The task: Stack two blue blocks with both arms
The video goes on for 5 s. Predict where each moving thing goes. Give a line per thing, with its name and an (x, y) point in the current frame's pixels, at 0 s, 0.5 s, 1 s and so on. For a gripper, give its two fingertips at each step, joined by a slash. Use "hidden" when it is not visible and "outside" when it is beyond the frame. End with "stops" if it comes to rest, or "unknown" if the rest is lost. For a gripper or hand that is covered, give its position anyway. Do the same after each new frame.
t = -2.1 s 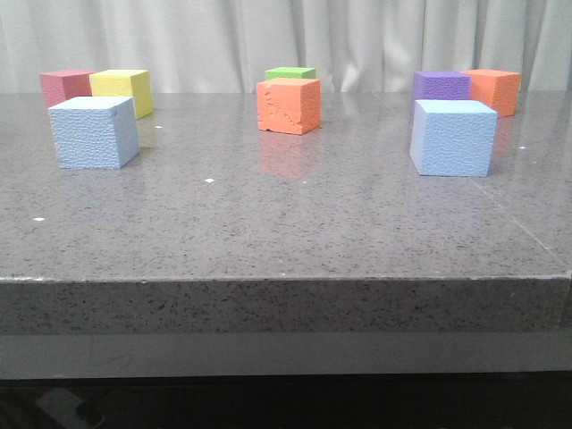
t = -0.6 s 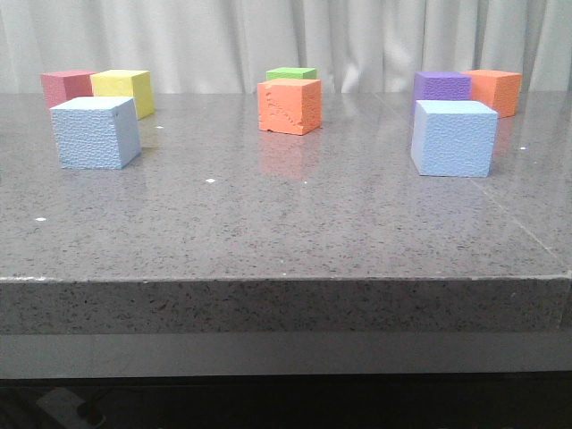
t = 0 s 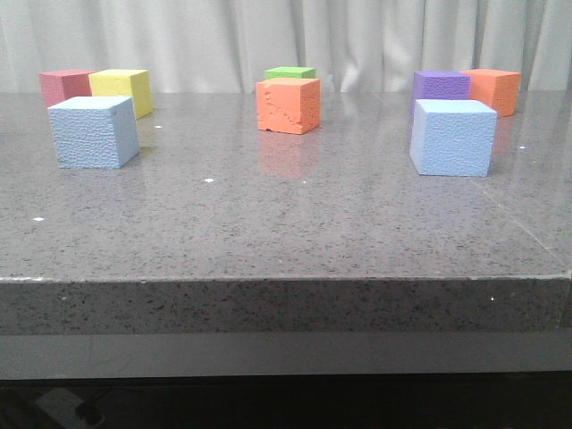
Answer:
light blue foam block: (453, 138) (453, 138) (453, 138) (453, 138) (453, 138) (453, 138) (452, 135) (449, 130) (398, 129) (324, 133) (316, 138)
robot's right gripper: outside outside outside outside outside (460, 1)/(528, 12) (411, 49)/(474, 54) (416, 131)/(474, 132) (356, 103)/(408, 105) (285, 131)/(336, 132) (285, 88)/(346, 89)

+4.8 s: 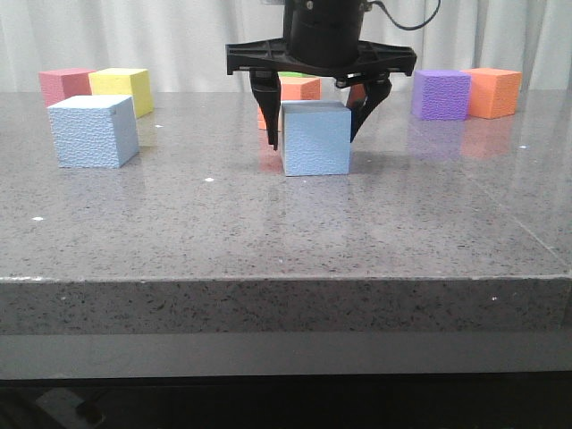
light blue foam block: (95, 131) (95, 131) (95, 131) (95, 131) (95, 131) (95, 131) (95, 131) (95, 131) (95, 131) (142, 75) (246, 46)
robot's left gripper: outside outside outside outside outside outside (21, 53)/(82, 60) (70, 112)/(126, 115) (70, 132)/(122, 133) (89, 97)/(128, 103) (250, 31)/(268, 46)
robot's right gripper: (279, 128)/(338, 130) outside outside outside outside stops

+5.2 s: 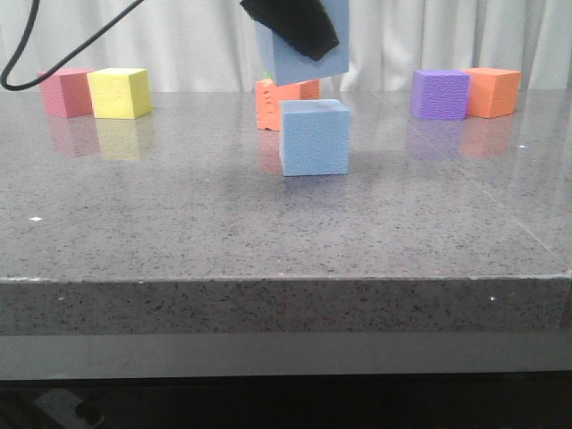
light blue foam block: (303, 42) (311, 46) (314, 54) (313, 61) (313, 68) (313, 73) stops
robot's left gripper: (289, 26)/(300, 44) (304, 9)/(308, 36) (306, 44)/(309, 71) (307, 56)/(309, 83) (306, 52)/(310, 86) outside outside outside outside outside outside

